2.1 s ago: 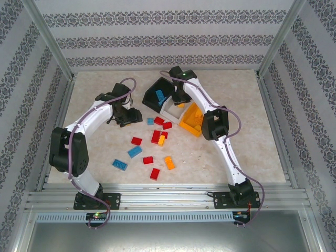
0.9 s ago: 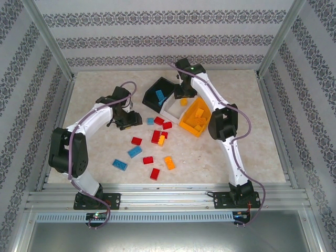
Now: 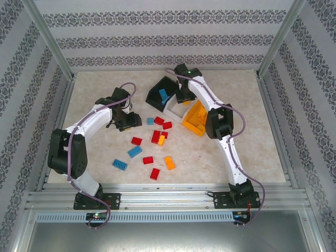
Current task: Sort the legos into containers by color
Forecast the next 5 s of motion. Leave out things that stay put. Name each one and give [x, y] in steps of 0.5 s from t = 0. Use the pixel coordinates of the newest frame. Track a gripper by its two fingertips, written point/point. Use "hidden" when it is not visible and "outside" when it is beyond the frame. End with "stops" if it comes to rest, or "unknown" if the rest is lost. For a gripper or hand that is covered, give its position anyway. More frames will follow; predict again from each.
white bin: [178, 107] [178, 106] [179, 106] [179, 106] [179, 106] [178, 105] [177, 103] [176, 100] stops
small orange brick: [186, 102] [186, 101] [187, 101] [185, 101] [181, 102] [180, 101] hidden hidden hidden hidden [200, 113]
robot's left gripper: [130, 128]/[139, 125] [131, 129]/[140, 126] [130, 126]/[138, 123] [128, 126]/[137, 123] [131, 127]/[139, 124] [130, 127]/[138, 124] [129, 127]/[138, 124] [129, 131]/[137, 127] [128, 129]/[137, 126] [145, 127]/[155, 127] [149, 135]/[159, 136]
robot's right gripper: [182, 102]/[189, 100] [183, 98]/[189, 97] [184, 101]/[190, 100] [185, 101]/[188, 101] [178, 101]/[186, 100] [179, 103]/[188, 101] [176, 103]/[182, 100] [175, 100]/[179, 99] [176, 88]/[180, 87] [195, 110]/[200, 109] [194, 111]/[205, 111]

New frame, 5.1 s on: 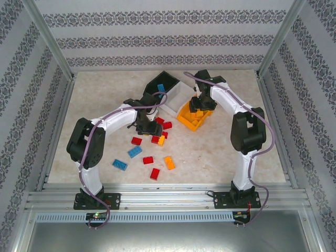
long red brick: [156, 137] [156, 136] [150, 132] [139, 124] [136, 113] [136, 113] [141, 108] [159, 100] hidden hidden hidden
red brick: [167, 125] [167, 125] hidden [167, 125] [167, 125] [166, 125] [174, 96] [178, 95] hidden hidden hidden
robot's left gripper: [149, 135]/[158, 136] [151, 138]/[157, 139] [147, 140]/[150, 140] [136, 128]/[139, 128] [133, 117]/[136, 117] [133, 117]/[136, 116] [138, 112]/[141, 111] [156, 105]/[159, 104] [171, 95]/[183, 90] [132, 109]/[149, 104] [118, 140]/[136, 136]
robot's right gripper: [194, 111]/[205, 110] [180, 122]/[192, 120] [164, 131]/[176, 130] [159, 128]/[172, 129] [160, 125]/[173, 123] [162, 126]/[171, 124] [170, 97]/[179, 97] [178, 91]/[191, 93] [180, 104]/[194, 105] [159, 119]/[172, 118] [152, 123]/[165, 121]

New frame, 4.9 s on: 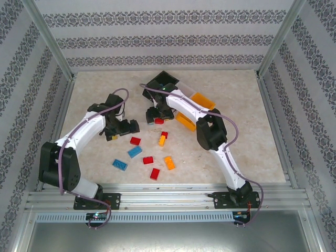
red brick: [159, 120] [160, 119] hidden [162, 116] [161, 116] [163, 117] [169, 105] [176, 95] [179, 91] stops
red brick: [135, 141] [135, 141] [134, 142] [132, 142] [135, 126] [133, 125] [137, 118] [151, 107] [174, 94] [183, 94] [182, 96]
robot's left gripper: [118, 137]/[136, 132] [124, 144]/[141, 140] [128, 144]/[141, 141] [129, 143]/[137, 142] [133, 127]/[140, 126] [131, 126]/[139, 124] [133, 122]/[140, 120] [145, 111]/[152, 108] [172, 91]/[178, 86] [172, 95]/[182, 88] [126, 115]/[141, 109]
robot's right gripper: [152, 122]/[165, 120] [158, 122]/[167, 120] [162, 122]/[168, 121] [159, 117]/[170, 116] [156, 111]/[167, 113] [158, 116]/[165, 117] [162, 114]/[167, 114] [177, 84]/[188, 87] [188, 91]/[200, 95] [183, 114]/[195, 116] [160, 144]/[173, 143]

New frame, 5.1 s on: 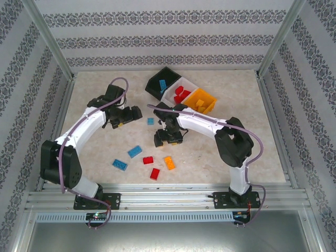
narrow orange brick: [162, 141] [162, 141] [177, 127] [194, 104] hidden [193, 104] stops
long orange brick: [169, 163] [169, 163] [169, 163] [169, 163] [169, 163] [169, 163] [173, 160] [181, 139] [190, 119] [194, 107] [191, 109]
robot's left gripper: [124, 123]/[139, 117] [118, 128]/[134, 123] [126, 131]/[141, 129] [135, 135]/[150, 135] [129, 133]/[144, 132] [125, 136]/[139, 131] [122, 137]/[137, 133] [123, 134]/[138, 131] [125, 132]/[140, 128] stops
robot's right gripper: [160, 146]/[172, 144] [157, 143]/[166, 142] [174, 128]/[177, 128] [191, 102]/[198, 103] [178, 135]/[191, 132] [165, 164]/[177, 159] [170, 159]/[174, 157] [186, 107]/[191, 107] [193, 104]/[197, 104] [191, 103]/[196, 104] [189, 100]/[199, 101]

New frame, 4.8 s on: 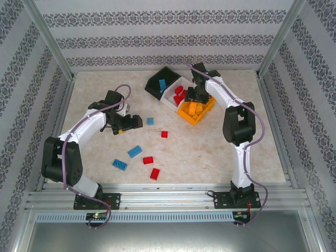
small red brick: [164, 134] [164, 134] [164, 134] [164, 134] [164, 134] [164, 134] [164, 134] [164, 134] [167, 131] [182, 111] [188, 91]
robot's left gripper: [126, 131]/[140, 127] [130, 128]/[143, 123] [135, 120]/[148, 113] [135, 119]/[147, 112] [123, 125]/[138, 116] [118, 129]/[134, 122] [114, 131]/[130, 123] [113, 133]/[129, 125] [118, 129]/[134, 122] [118, 131]/[133, 123] [125, 135]/[138, 123]
robot's right gripper: [189, 101]/[198, 103] [191, 93]/[203, 95] [193, 104]/[205, 108] [188, 123]/[200, 129] [166, 134]/[179, 136] [159, 137]/[172, 137] [161, 137]/[172, 136] [160, 136]/[169, 135] [163, 135]/[168, 134] [179, 109]/[184, 110] [185, 89]/[189, 92]

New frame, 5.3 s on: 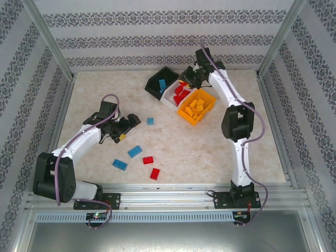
small red brick: [184, 83] [186, 87] [184, 89] [183, 91] stops
small blue brick: [150, 121] [150, 121] [150, 121] [150, 121] [150, 120] [150, 116] [149, 111] [154, 94] [164, 83] [172, 82] [172, 82]
robot's left gripper: [126, 135]/[138, 124] [121, 134]/[135, 124] [121, 132]/[138, 125] [127, 140]/[143, 138] [139, 122]/[153, 121] [145, 122]/[156, 122] [146, 120]/[151, 120] [150, 85]/[154, 83] [157, 86]/[162, 81] [157, 87]/[163, 81] [152, 87]/[159, 80]
robot's right gripper: [181, 81]/[185, 84] [183, 84]/[187, 88] [183, 81]/[190, 88] [175, 89]/[185, 94] [186, 107]/[195, 111] [190, 111]/[199, 115] [190, 110]/[198, 114] [192, 117]/[200, 121] [196, 121]/[207, 127] [195, 125]/[207, 130] [187, 130]/[199, 134]

